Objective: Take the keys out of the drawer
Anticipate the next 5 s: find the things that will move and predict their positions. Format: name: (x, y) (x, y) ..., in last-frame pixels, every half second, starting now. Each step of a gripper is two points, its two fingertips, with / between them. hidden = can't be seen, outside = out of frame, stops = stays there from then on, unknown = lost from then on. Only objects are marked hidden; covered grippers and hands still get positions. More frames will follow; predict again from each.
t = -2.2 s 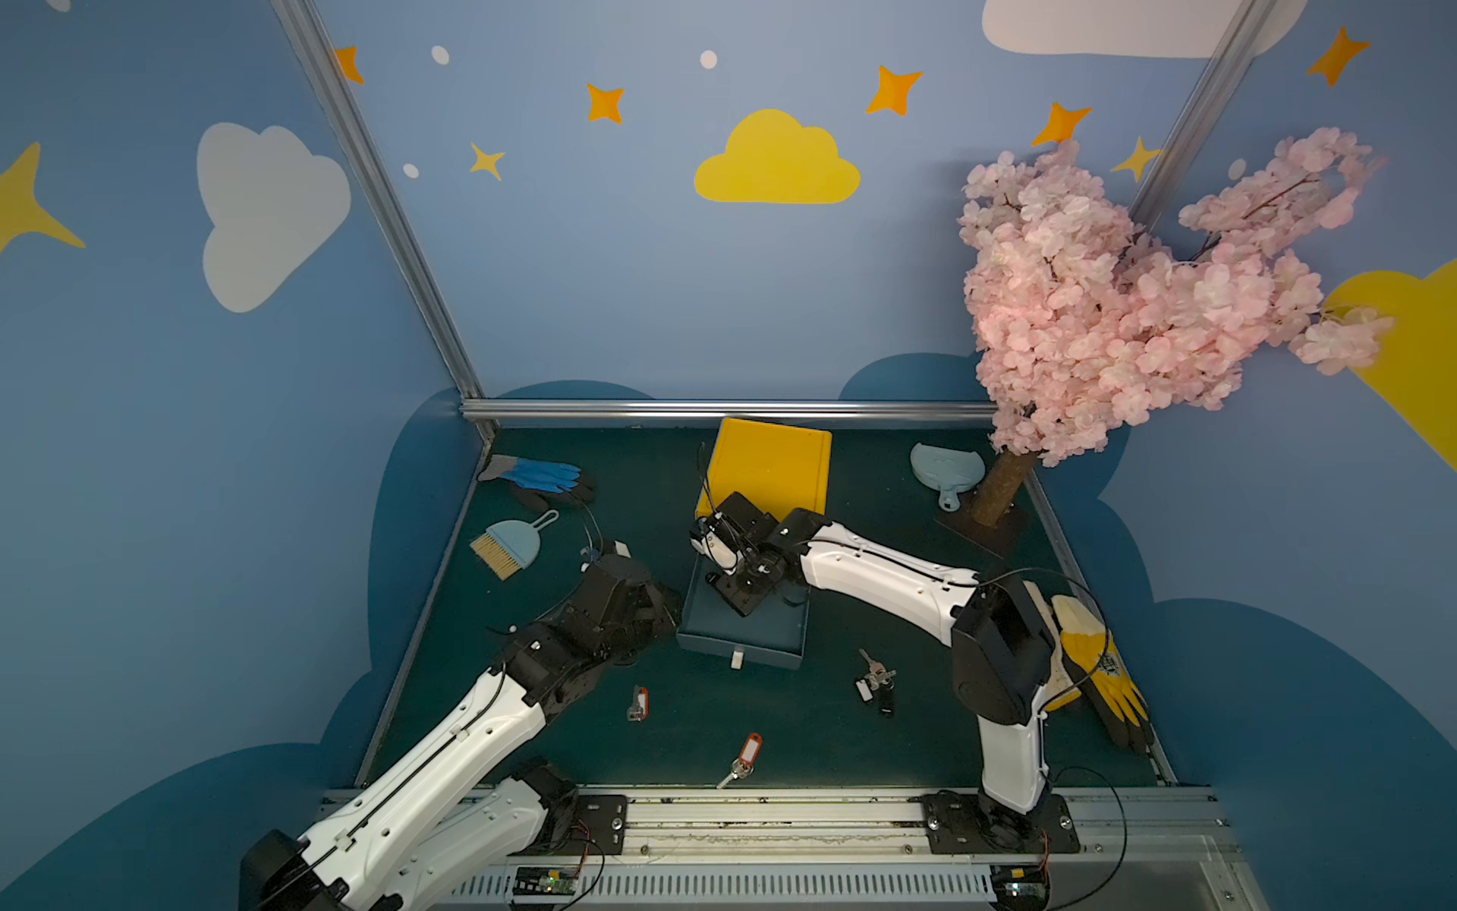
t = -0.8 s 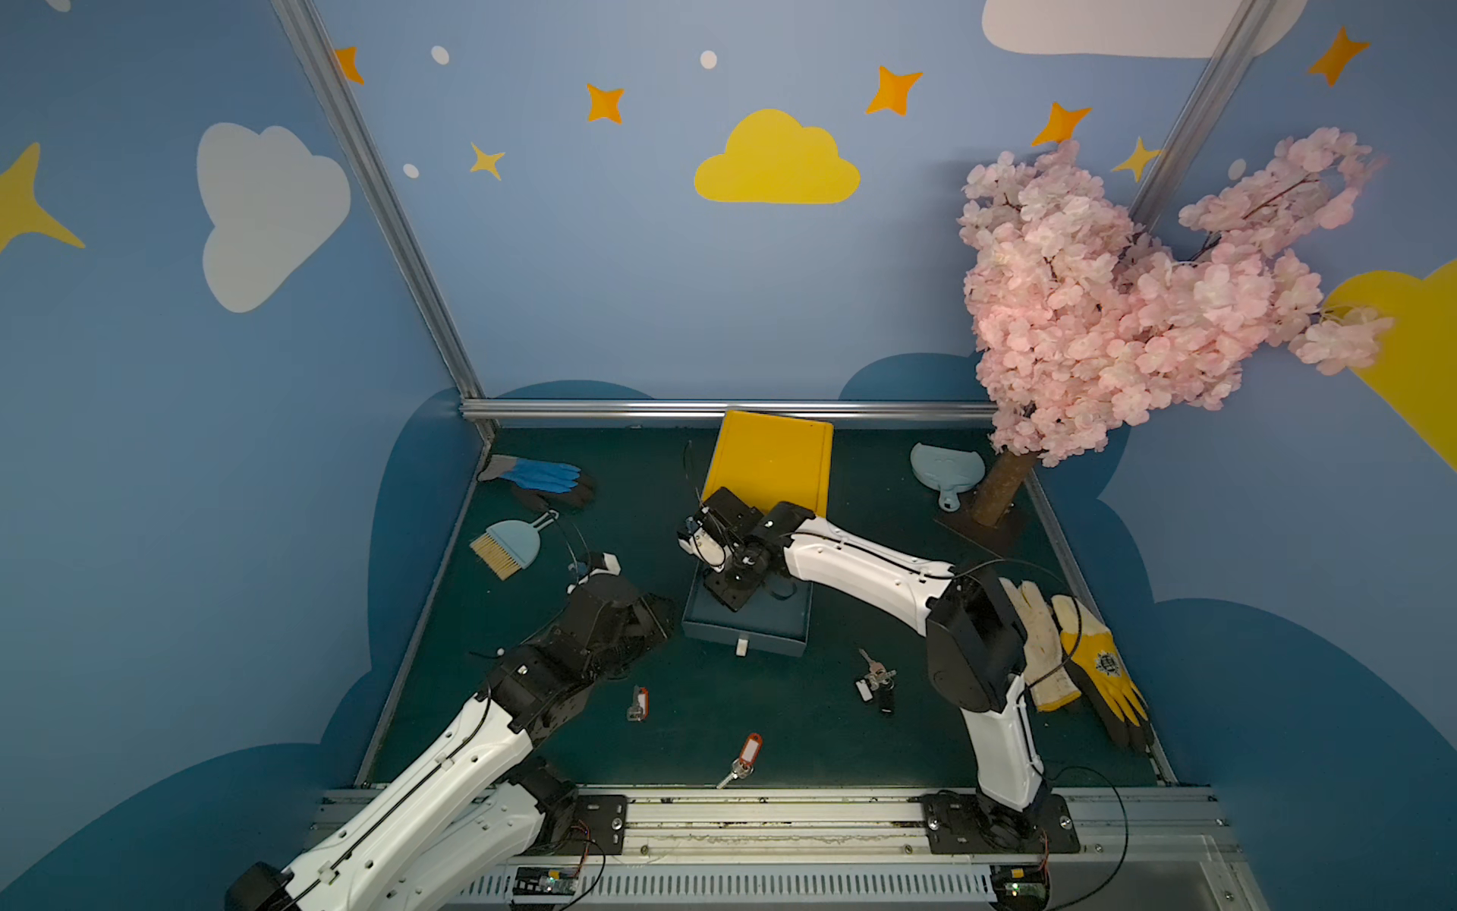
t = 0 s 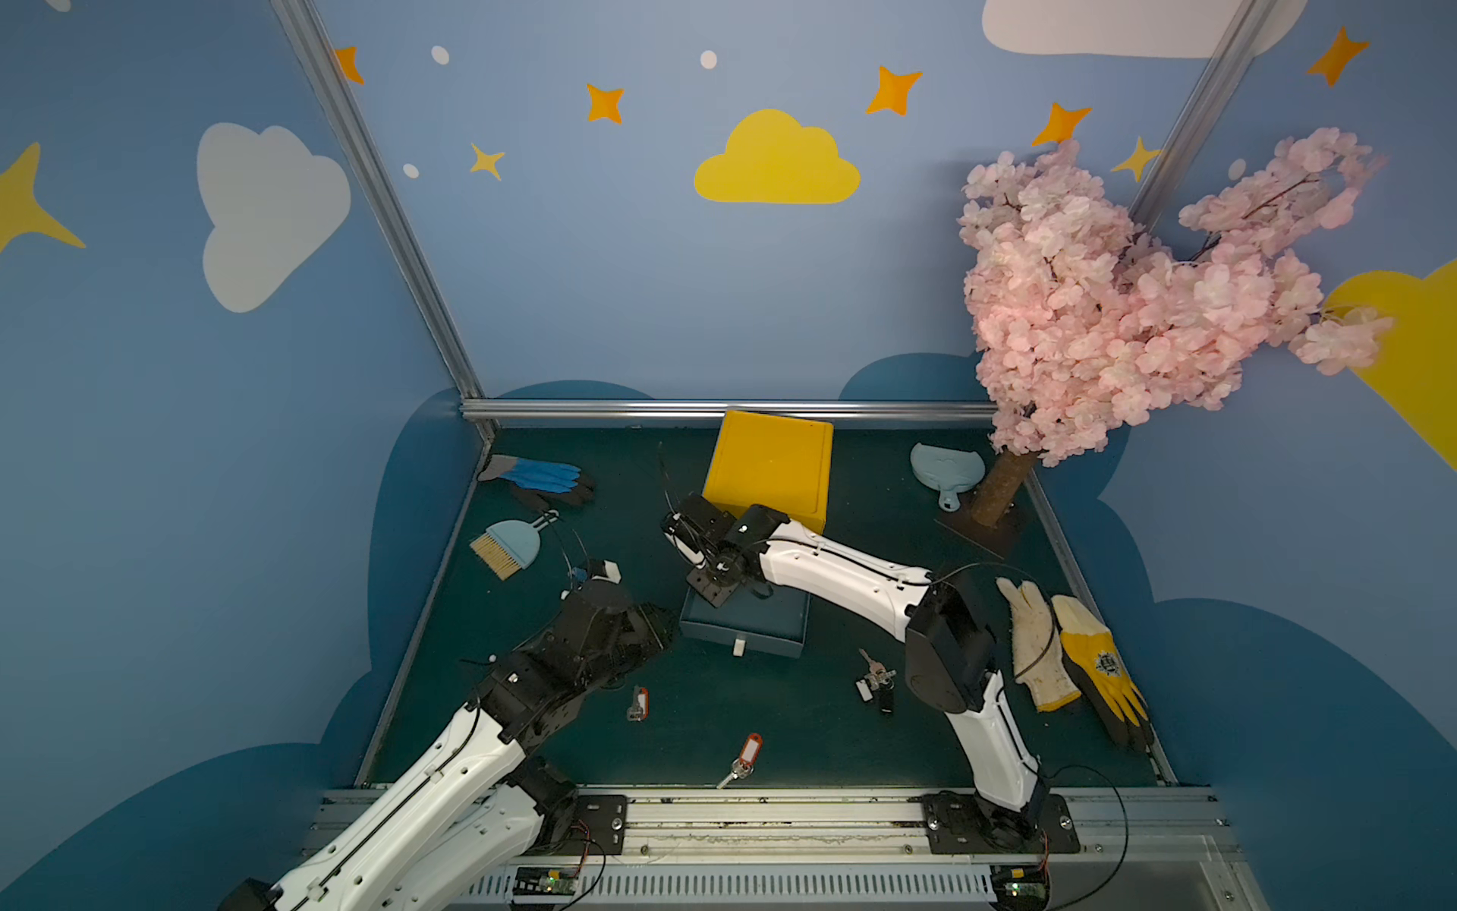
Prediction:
left gripper: (674, 619)/(667, 640) (662, 624)/(656, 645) (662, 624)/(656, 645) (662, 622)/(656, 642) (674, 617)/(667, 638) (736, 605)/(729, 628) (770, 605)/(762, 629) (782, 610)/(773, 635) (716, 649)/(709, 671) (703, 665)/(698, 685) (731, 651)/(727, 664)
right gripper: (706, 597)/(719, 606) (701, 601)/(715, 610) (713, 604)/(722, 610) (717, 594)/(724, 601) (735, 592)/(742, 599) (830, 646)/(837, 651) (860, 668)/(867, 674) (877, 675)/(886, 684) (842, 586)/(853, 601) (808, 502)/(816, 520) (793, 482)/(803, 497)

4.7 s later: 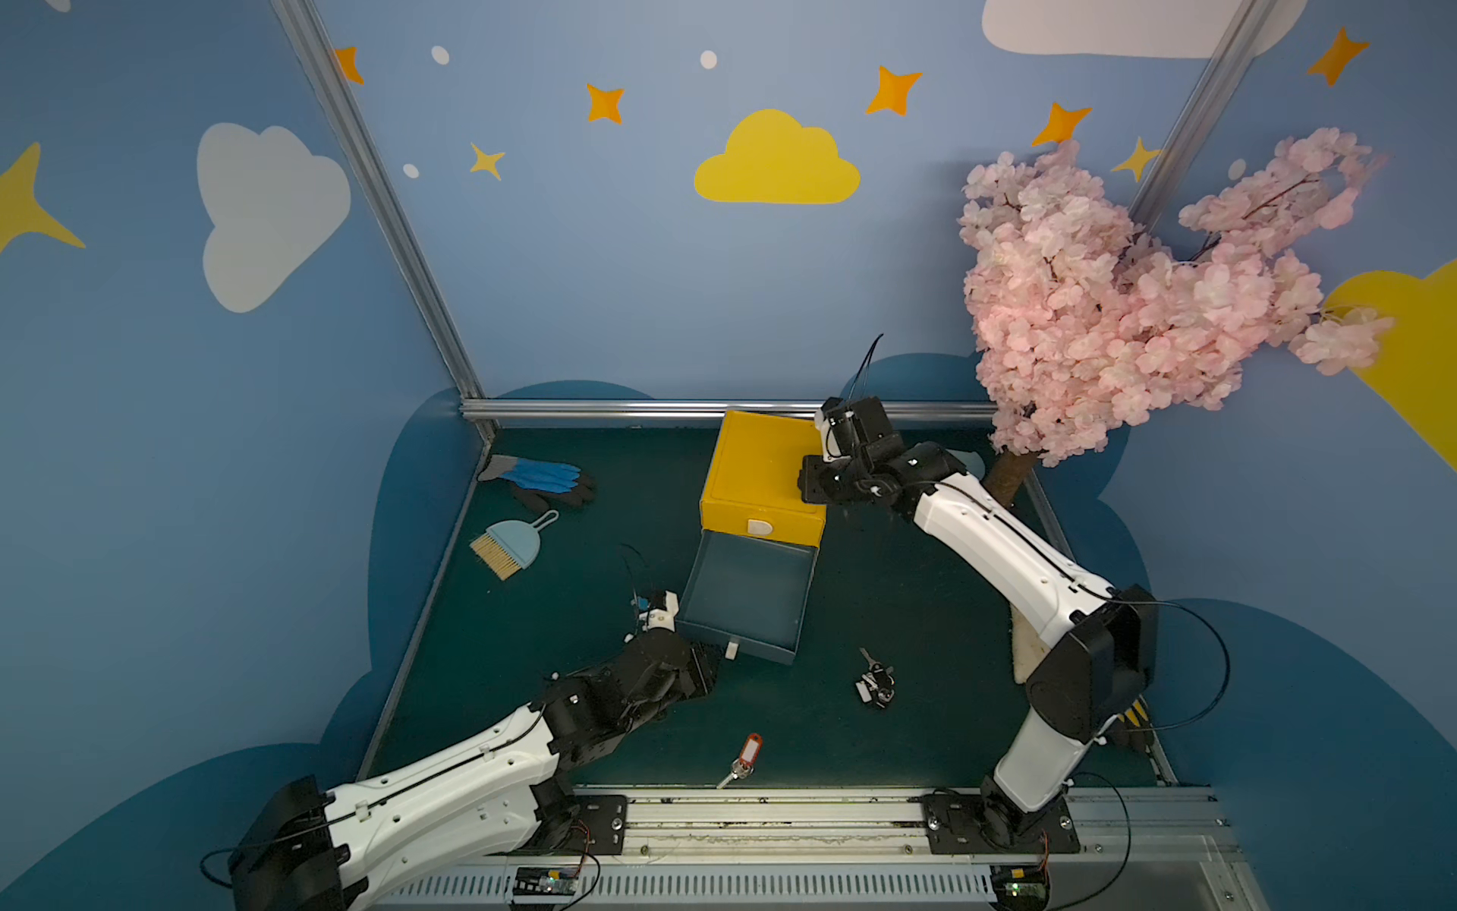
blue drawer: (747, 597) (754, 589) (758, 572) (758, 567) (758, 563) (760, 552) stops
left gripper: (713, 663)/(708, 681) (739, 640)/(735, 651) (749, 606)/(744, 617) (747, 601)/(744, 611) (745, 595)/(743, 605) (750, 573)/(749, 582) (757, 563)/(757, 574) (760, 563)/(760, 574) (760, 572)/(758, 582) (759, 574)/(756, 583) (754, 587)/(752, 596)

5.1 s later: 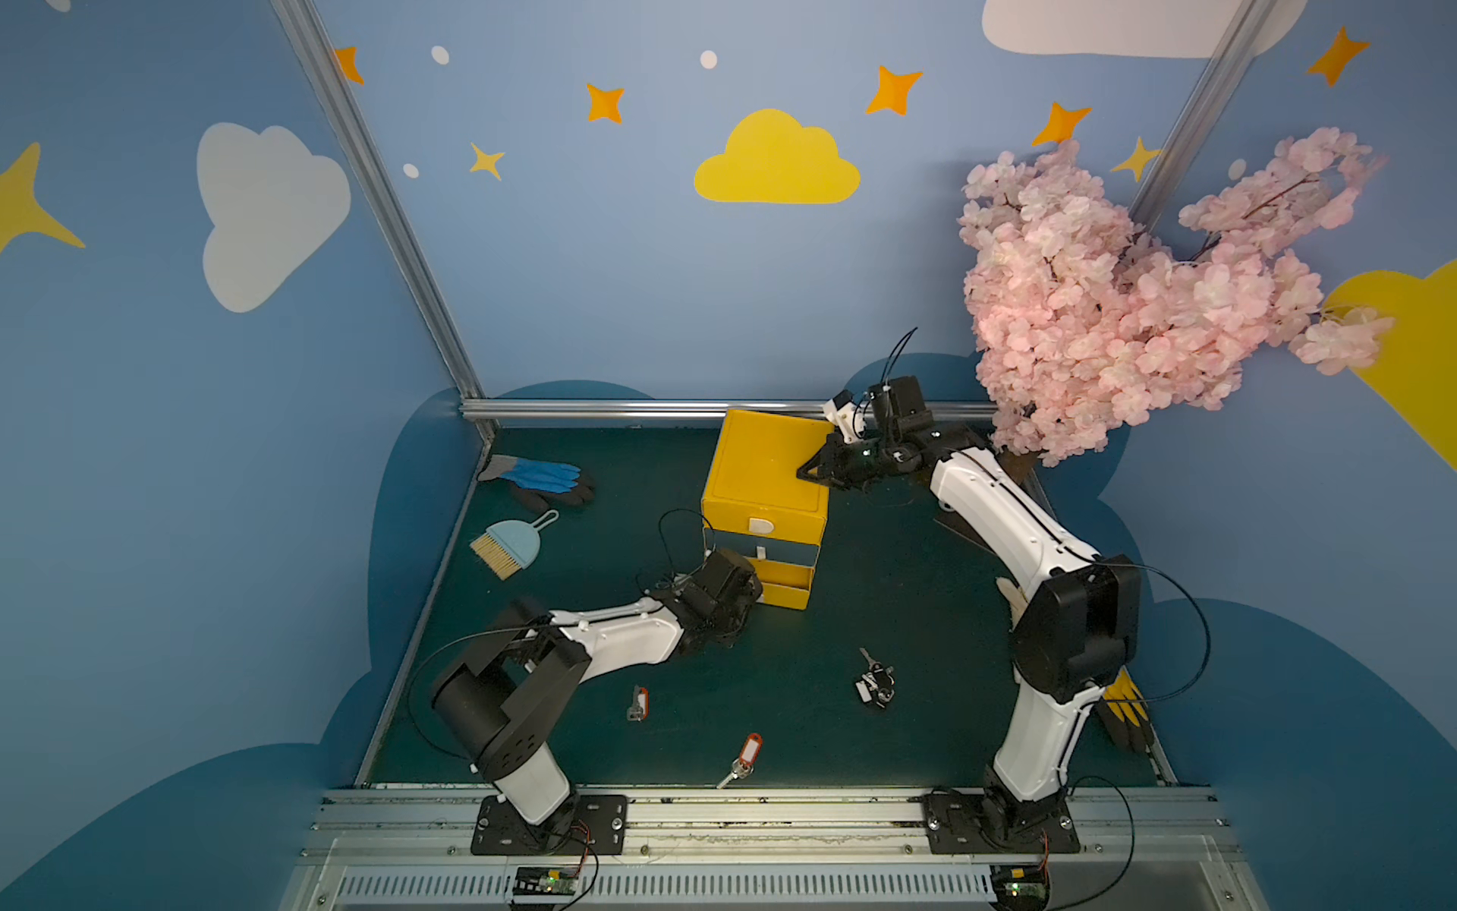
yellow drawer: (758, 572) (758, 576) (758, 578) (756, 588) (756, 594) (751, 606) stops
key with green tag: hidden (769, 565) (769, 565) (767, 578) (767, 588) (765, 604) (763, 609) (763, 610) (763, 610) hidden hidden
left gripper: (754, 590)/(751, 599) (747, 604)/(744, 613) (751, 601)/(749, 611) (738, 615)/(735, 624) (735, 626)/(733, 635) (728, 645)/(726, 654) (725, 650)/(722, 659) (722, 624)/(716, 640) (687, 601)/(680, 619) (669, 608)/(662, 627) (663, 617)/(657, 635)
right gripper: (797, 471)/(806, 481) (795, 471)/(804, 481) (795, 471)/(804, 481) (795, 471)/(804, 481) (795, 471)/(804, 481) (795, 471)/(804, 481) (795, 473)/(804, 482) (784, 490)/(794, 499) (777, 576)/(792, 587) (763, 607)/(781, 620) (749, 613)/(767, 627)

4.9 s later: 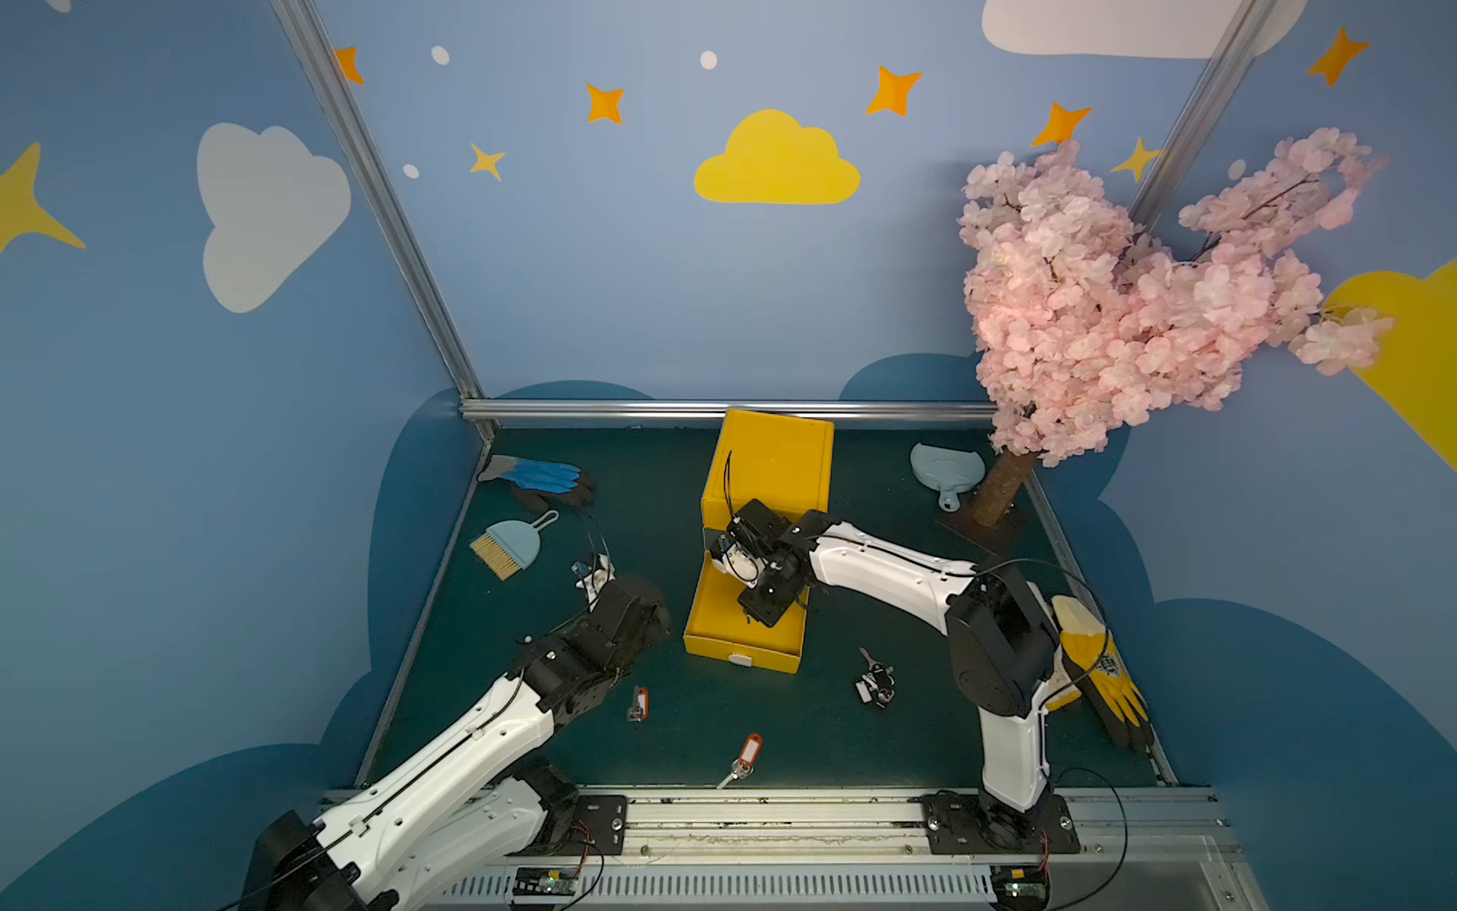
key with green tag: hidden hidden hidden hidden (763, 610) hidden (767, 610) hidden hidden hidden (822, 631)
left gripper: (665, 615)/(658, 633) (658, 623)/(651, 642) (652, 631)/(646, 650) (654, 634)/(647, 652) (665, 622)/(658, 640) (676, 610)/(669, 628) (674, 611)/(667, 629) (675, 612)/(668, 630) (680, 605)/(674, 623) (708, 587)/(701, 605) (780, 590)/(774, 610)
right gripper: (751, 613)/(769, 626) (738, 615)/(755, 628) (731, 617)/(747, 629) (734, 617)/(749, 628) (739, 609)/(754, 619) (740, 612)/(756, 624) (738, 615)/(754, 627) (742, 616)/(755, 625) (749, 619)/(758, 626) (770, 602)/(779, 609) (827, 633)/(836, 640)

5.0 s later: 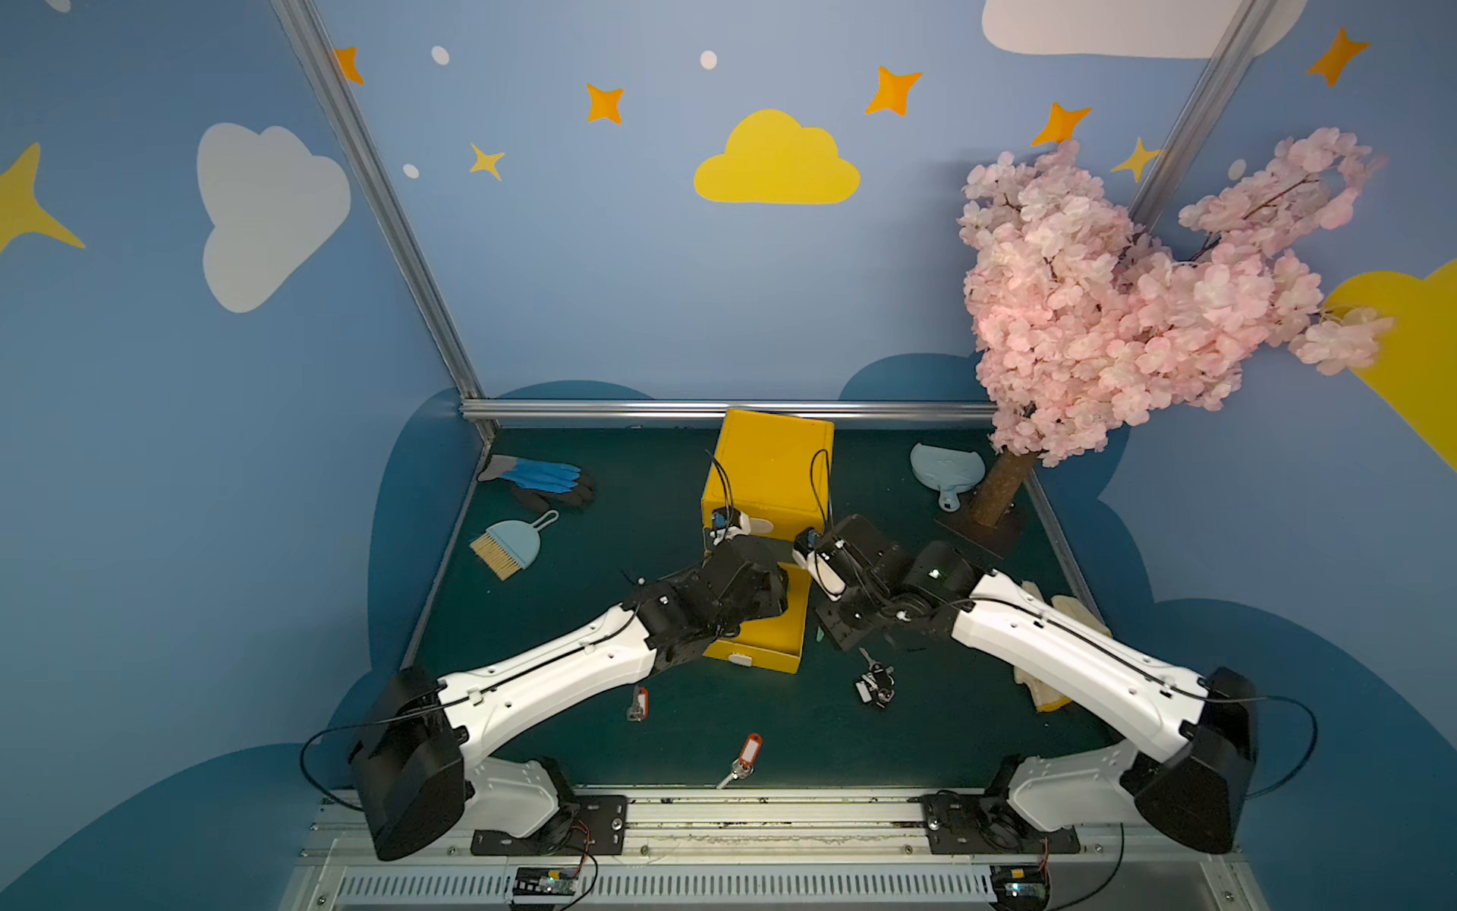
key with green tag: (822, 631) hidden hidden (886, 624) (886, 624) hidden hidden hidden hidden hidden hidden
left gripper: (785, 590)/(779, 610) (842, 590)/(833, 610) (862, 588)/(853, 608) (847, 596)/(838, 616) (807, 609)/(798, 629) (719, 607)/(712, 626) (677, 602)/(670, 620) (662, 599)/(655, 618) (658, 606)/(651, 624) stops
right gripper: (831, 635)/(840, 642) (889, 649)/(896, 656) (903, 640)/(909, 647) (898, 604)/(908, 619) (877, 593)/(891, 609) (811, 629)/(829, 643) (762, 631)/(780, 643) (742, 613)/(760, 622) (742, 612)/(760, 622) (737, 610)/(755, 619) (732, 603)/(750, 612)

